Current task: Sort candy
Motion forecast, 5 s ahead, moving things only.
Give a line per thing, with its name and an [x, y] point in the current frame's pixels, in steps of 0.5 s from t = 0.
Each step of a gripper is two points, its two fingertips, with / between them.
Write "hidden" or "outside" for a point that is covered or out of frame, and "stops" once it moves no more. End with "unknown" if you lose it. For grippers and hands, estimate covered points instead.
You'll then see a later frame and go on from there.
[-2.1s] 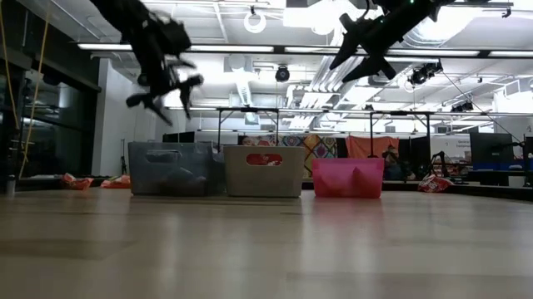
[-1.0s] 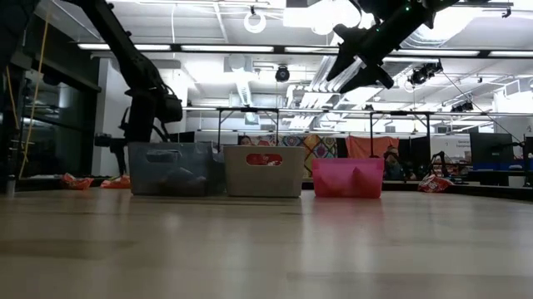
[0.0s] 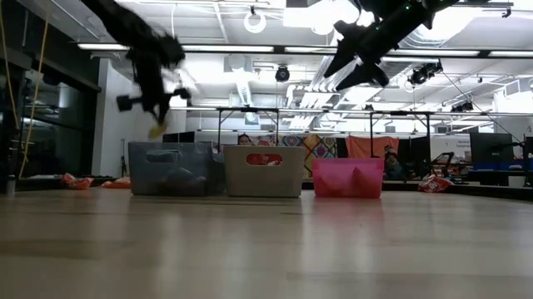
yellow candy packet: [157, 130] [193, 99] [229, 68] [266, 53] [309, 104] [353, 154] hidden hidden hidden hidden hidden
robot's left gripper: [161, 123]/[161, 123] [236, 55]/[236, 55] [246, 32]/[246, 32] [262, 45]/[262, 45] [349, 94]/[349, 94] [344, 123]/[352, 120] [308, 97]/[318, 86] [260, 48]/[266, 24] outside outside outside
robot's right gripper: [325, 78]/[336, 89] [312, 46]/[316, 64] outside/[310, 2] outside outside outside outside outside outside outside/[318, 12] outside/[315, 17]

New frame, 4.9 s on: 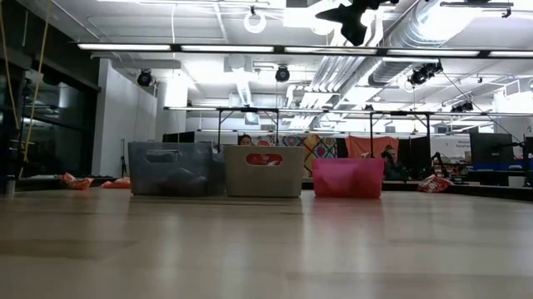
red candy packet: hidden hidden [196, 42] [220, 74] [260, 125] hidden hidden hidden hidden hidden hidden
robot's left gripper: outside outside [110, 74]/[110, 74] [254, 34]/[254, 34] [264, 112]/[266, 110] [260, 82]/[266, 64] outside outside outside stops
robot's right gripper: outside/[315, 17] outside/[316, 18] outside/[316, 17] outside outside outside outside outside outside outside outside

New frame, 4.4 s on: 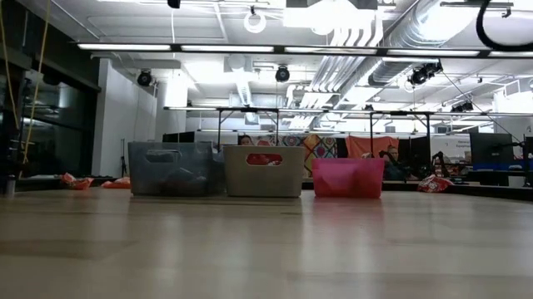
orange candy packet: hidden hidden hidden hidden hidden hidden hidden [482, 203] [475, 203] [474, 203] [465, 179]
robot's right gripper: outside outside outside outside outside outside outside [394, 63]/[394, 63] [472, 102]/[470, 116] [459, 170]/[501, 200] [469, 203]/[492, 215]

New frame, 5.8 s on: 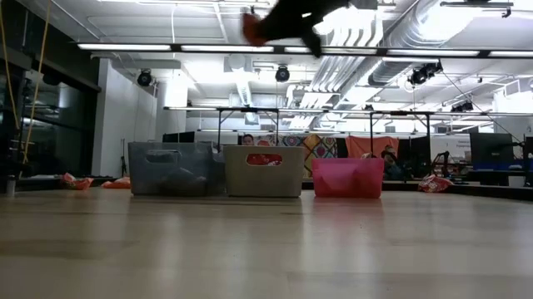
orange candy packet: [254, 29] [186, 112] [159, 172] [155, 178] stops
robot's left gripper: outside outside outside outside outside [219, 19]/outside outside outside outside outside outside
robot's right gripper: [258, 37]/[258, 38] [186, 107]/[189, 109] [195, 98]/[209, 106] [252, 87]/[258, 97] [330, 79]/[338, 93] [378, 53]/[381, 75] [378, 67]/[379, 84] [374, 79]/[376, 95] [369, 89]/[371, 104] stops

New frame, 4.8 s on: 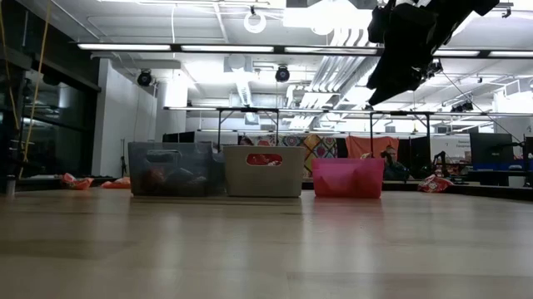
red candy packet: hidden [71, 32] [211, 44] [259, 72] [246, 135] hidden hidden hidden hidden hidden hidden
red and white candy packet: [434, 184] [434, 184] [434, 184] [434, 184] [434, 184] [434, 184] [434, 184] [434, 184] [434, 184] [434, 185] [415, 168]
robot's left gripper: outside [171, 37]/[171, 37] [262, 20]/[262, 20] [247, 73]/[247, 73] [244, 82]/[246, 77] [250, 13]/outside outside outside outside stops
robot's right gripper: [368, 90]/[370, 104] [356, 81]/[360, 96] [321, 22]/[324, 47] [314, 10]/[321, 34] [314, 10]/[322, 33] outside/[318, 13] outside/[326, 14] [375, 113]/[396, 114] [403, 167]/[423, 161] [420, 188]/[433, 178] [414, 182]/[415, 182]

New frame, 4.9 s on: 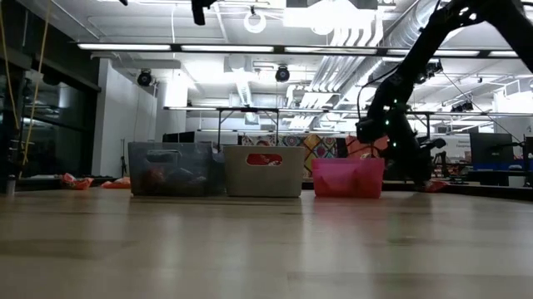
red and white candy packet: [432, 185] [346, 97] [283, 55] [272, 50] [269, 106] hidden hidden hidden hidden hidden hidden
robot's left gripper: outside outside outside outside outside outside outside [229, 30]/[235, 12] [156, 136]/[172, 132] [141, 173]/[158, 168] [144, 176]/[156, 173]
robot's right gripper: [424, 189]/[427, 187] [348, 100]/[348, 100] [284, 54]/[284, 55] [272, 47]/[272, 47] [265, 81]/[271, 92] [268, 64]/[277, 84] outside/[304, 12] outside/[304, 19] [301, 6]/[305, 29] [301, 12]/[307, 37] [301, 12]/[307, 37]

